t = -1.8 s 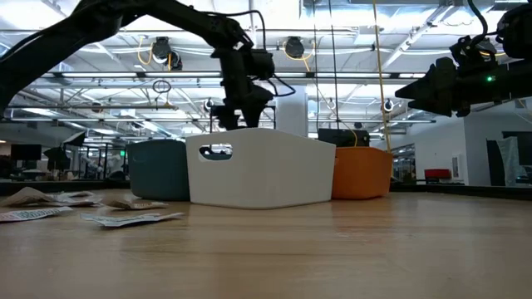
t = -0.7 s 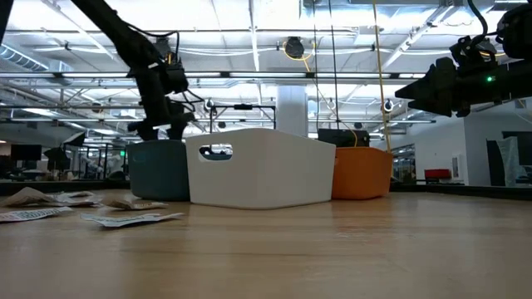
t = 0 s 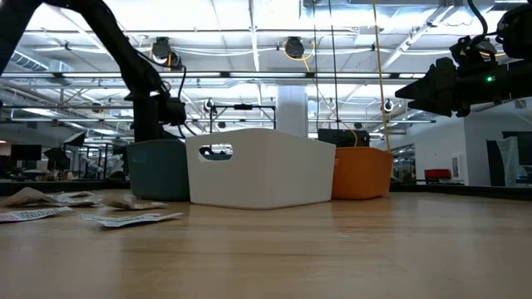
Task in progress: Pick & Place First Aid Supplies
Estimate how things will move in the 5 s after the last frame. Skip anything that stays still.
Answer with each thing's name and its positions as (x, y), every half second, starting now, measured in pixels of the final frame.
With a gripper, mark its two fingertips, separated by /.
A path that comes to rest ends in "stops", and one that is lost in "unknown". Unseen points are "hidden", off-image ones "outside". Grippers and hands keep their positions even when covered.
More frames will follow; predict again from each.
robot's left gripper: (141, 186)/(159, 187) (143, 190)/(150, 191) (153, 180)/(154, 180) (151, 154)/(151, 154) (183, 131)/(183, 131) (219, 137)/(219, 137) (268, 152)/(268, 152) (269, 168)/(274, 168) (252, 140)/(273, 136) (214, 136)/(237, 134) (133, 143)/(163, 142)

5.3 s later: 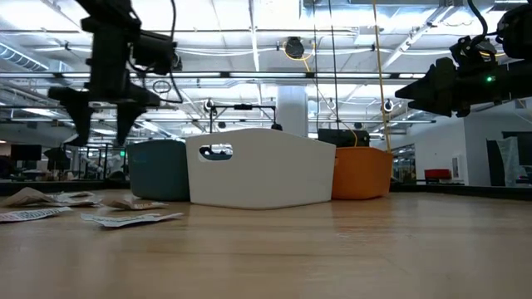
small white packet: (76, 196) (76, 196) (72, 196) (68, 194) (64, 175) (95, 130) (169, 115) hidden hidden hidden hidden
robot's left gripper: (83, 146)/(118, 147) (47, 171)/(85, 175) (48, 194)/(84, 199) (56, 198)/(69, 199) (63, 181)/(64, 181) (89, 131)/(89, 131) (194, 122)/(194, 122) (261, 140)/(261, 140) (268, 167)/(268, 167) (267, 167)/(283, 164) (257, 148)/(272, 139)

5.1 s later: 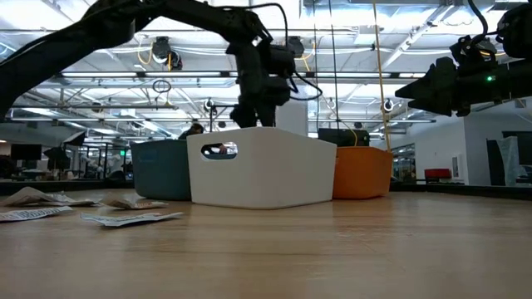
white packet with orange print: (133, 203) (133, 203) (133, 203) (133, 203) (133, 203) (133, 203) (134, 199) (131, 165) (138, 112) (174, 115) (247, 122)
robot's left gripper: (254, 145)/(268, 135) (243, 130)/(244, 119) (181, 126)/(153, 113) (113, 134)/(72, 114) (134, 157)/(116, 136) (135, 207)/(115, 216) (128, 216)/(121, 221) (136, 165)/(136, 165) (121, 120)/(121, 120) (172, 125)/(172, 125) (255, 131)/(255, 131)

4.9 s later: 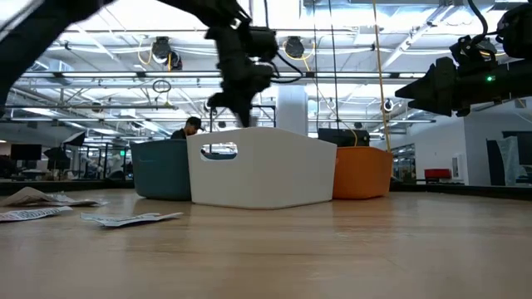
white packet with black and red print: (29, 214) (29, 214) (29, 214) (29, 214) (29, 214) (29, 214) (29, 214) (29, 214) (29, 214) (27, 213) (32, 195)
robot's left gripper: (247, 129)/(247, 129) (278, 163)/(278, 163) (278, 168)/(281, 167) (266, 150)/(283, 145) (253, 130)/(273, 123) (220, 121)/(244, 106) (126, 123)/(149, 103) (62, 111)/(80, 82) outside/(9, 179) (24, 219)/(32, 233) (29, 229)/(30, 230)

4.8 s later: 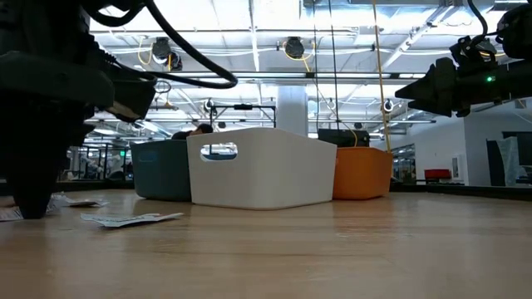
white packet with black and red print: (24, 212) (47, 161) (73, 111) (160, 116) (234, 124) hidden hidden hidden hidden hidden hidden
robot's left gripper: (31, 227)/(33, 231) (54, 174)/(55, 174) (84, 114)/(84, 114) (166, 124)/(166, 124) (246, 130)/(246, 130) (273, 160)/(273, 160) (272, 162)/(280, 160) (262, 149)/(281, 142) (251, 133)/(260, 124) (203, 131)/(187, 118) (126, 136)/(74, 120)

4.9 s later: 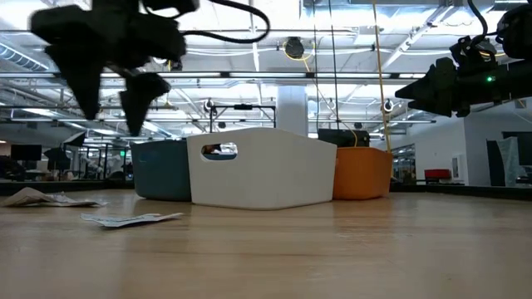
flat white printed packet: (72, 202) (72, 202) (72, 202) (73, 200) (80, 184) (97, 153) (114, 122) (187, 117) hidden hidden hidden
bent white paper packet: (29, 197) (29, 197) (29, 197) (32, 197) (31, 198) (22, 199) (12, 200) stops
robot's left gripper: (138, 137)/(94, 122) (117, 157)/(58, 146) (107, 205)/(44, 212) (87, 213)/(63, 216) (66, 193)/(65, 193) (84, 126)/(83, 126) (93, 123)/(93, 123) (216, 117)/(216, 117) (274, 134)/(274, 134) (278, 159)/(278, 159) (294, 163)/(300, 162)

